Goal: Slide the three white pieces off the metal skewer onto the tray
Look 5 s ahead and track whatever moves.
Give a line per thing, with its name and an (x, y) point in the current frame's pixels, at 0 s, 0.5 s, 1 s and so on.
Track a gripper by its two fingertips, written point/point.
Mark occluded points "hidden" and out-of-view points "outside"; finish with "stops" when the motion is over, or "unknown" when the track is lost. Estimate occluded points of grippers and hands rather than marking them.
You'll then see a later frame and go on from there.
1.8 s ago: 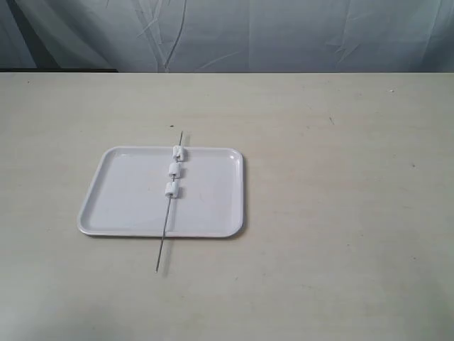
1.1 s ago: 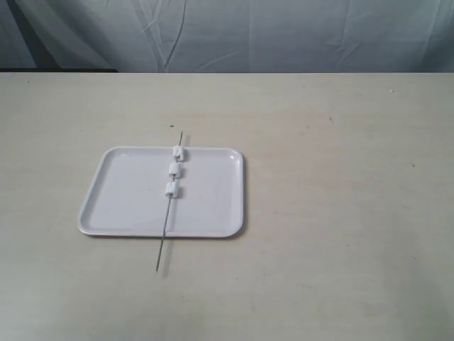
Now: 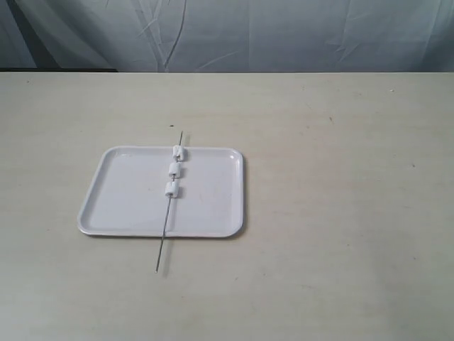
metal skewer: (170, 200) (170, 200) (170, 200) (170, 200) (170, 200) (170, 200) (170, 199) (170, 198) (204, 224) (209, 226) (208, 225)
white piece: (179, 153) (179, 153) (179, 153) hidden hidden (179, 153) (172, 148) (166, 142) (187, 155) (193, 152) (192, 152)
white piece: (175, 170) (175, 170) (175, 170) (175, 170) (175, 170) (175, 170) (171, 167) (168, 163) (193, 179) (198, 177) (197, 176)
white piece: (172, 189) (172, 189) (172, 189) (172, 189) (172, 189) (172, 189) (171, 187) (170, 186) (199, 206) (204, 206) (203, 205)
robot's left gripper: outside outside (74, 125)/(74, 125) (116, 204)/(116, 204) (93, 215)/(105, 215) (94, 211)/(110, 212) (95, 211)/(110, 212) (116, 195)/(131, 193) (169, 167)/(188, 152) (196, 164)/(215, 148) (193, 158)/(205, 147)
robot's right gripper: outside outside (297, 44)/(298, 44) (164, 226)/(168, 226) (145, 250)/(169, 252) (141, 253)/(164, 258) (142, 256)/(156, 260) (163, 257)/(164, 257) (220, 312)/(221, 312) (216, 307)/(217, 307) (214, 307)/(216, 307)

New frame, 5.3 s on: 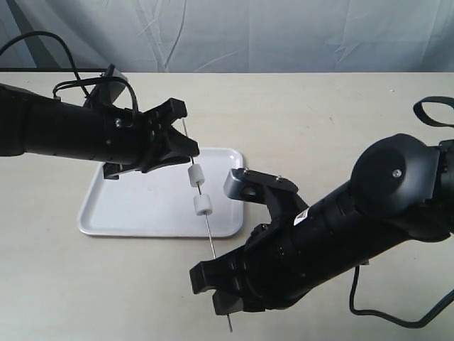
metal skewer: (208, 224) (221, 264) (235, 303) (228, 274) (215, 219) (217, 215) (220, 221) (209, 217) (199, 212) (205, 276) (206, 274)
white piece: hidden hidden (140, 122) (146, 148) (159, 190) (162, 198) stops
white piece: (196, 175) (203, 208) (211, 242) (209, 215) (205, 170) (211, 169) (216, 177) (205, 174) (194, 171) (160, 150) (136, 167)
white piece: (203, 205) (213, 240) (224, 275) (219, 248) (211, 202) (215, 199) (218, 205) (207, 200) (196, 196) (199, 258) (201, 255)
robot's left gripper: (192, 155)/(200, 148) (189, 154)/(195, 150) (152, 136)/(157, 132) (150, 171)/(156, 169) (152, 201)/(167, 195) (190, 181)/(202, 171) (198, 177)/(208, 166) (201, 181)/(212, 170) (204, 174)/(209, 169) (173, 154)/(177, 148) (146, 163)/(150, 158)
robot's right gripper: (214, 309)/(215, 309) (201, 321)/(202, 321) outside outside (215, 299)/(216, 299) (221, 294)/(222, 294) (220, 302)/(221, 302) (198, 295)/(199, 295) (198, 295)/(199, 295) outside outside

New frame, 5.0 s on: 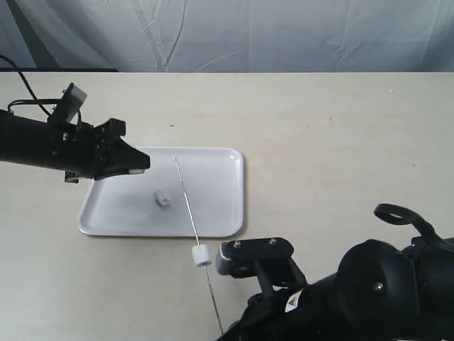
metal skewer: (206, 274) (197, 240) (223, 191) (217, 188) (201, 197) (195, 200) (189, 216) (179, 244) (176, 242) (184, 168) (187, 187)
white piece: (136, 167) (142, 191) (144, 196) stops
white piece: (201, 255) (194, 222) (223, 178) (219, 174) (203, 181) (196, 184) (184, 159) (167, 119) (134, 126) (121, 194) (116, 195)
robot's left gripper: (146, 163)/(150, 158) (136, 187)/(151, 182) (171, 182)/(183, 171) (199, 192)/(210, 180) (202, 190)/(213, 178) (202, 187)/(210, 180) (206, 179)/(211, 174) (171, 116)/(175, 110) (135, 133)/(140, 129) (123, 181)/(138, 181) (123, 169)/(139, 169)
robot's right gripper: outside (195, 332)/(196, 332) (209, 259)/(210, 260) (193, 272)/(194, 272) (182, 280)/(183, 280) (181, 285)/(182, 285) (178, 302)/(179, 302) outside outside (192, 250)/(193, 250) (206, 262)/(207, 262)

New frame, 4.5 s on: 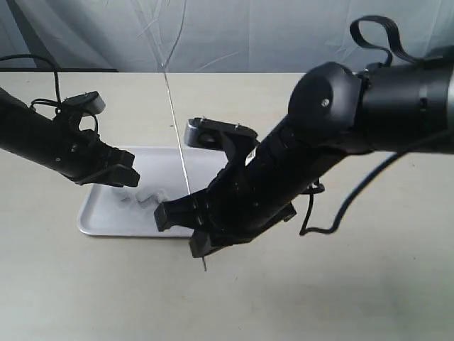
metal skewer: (184, 168) (187, 187) (190, 203) (191, 206) stops
white piece: (121, 194) (116, 195) (112, 196) stops
robot's left gripper: (123, 181)/(138, 181) (123, 169)/(139, 169) (117, 138)/(132, 141) (30, 103)/(55, 111) outside outside/(11, 200) outside/(10, 200) outside outside outside outside
robot's right gripper: (192, 250)/(193, 250) (206, 262)/(207, 262) (194, 264)/(208, 262) (180, 209)/(203, 205) (249, 158)/(272, 142) (338, 290)/(350, 261) (334, 316)/(345, 291) (433, 206)/(453, 196) outside outside outside

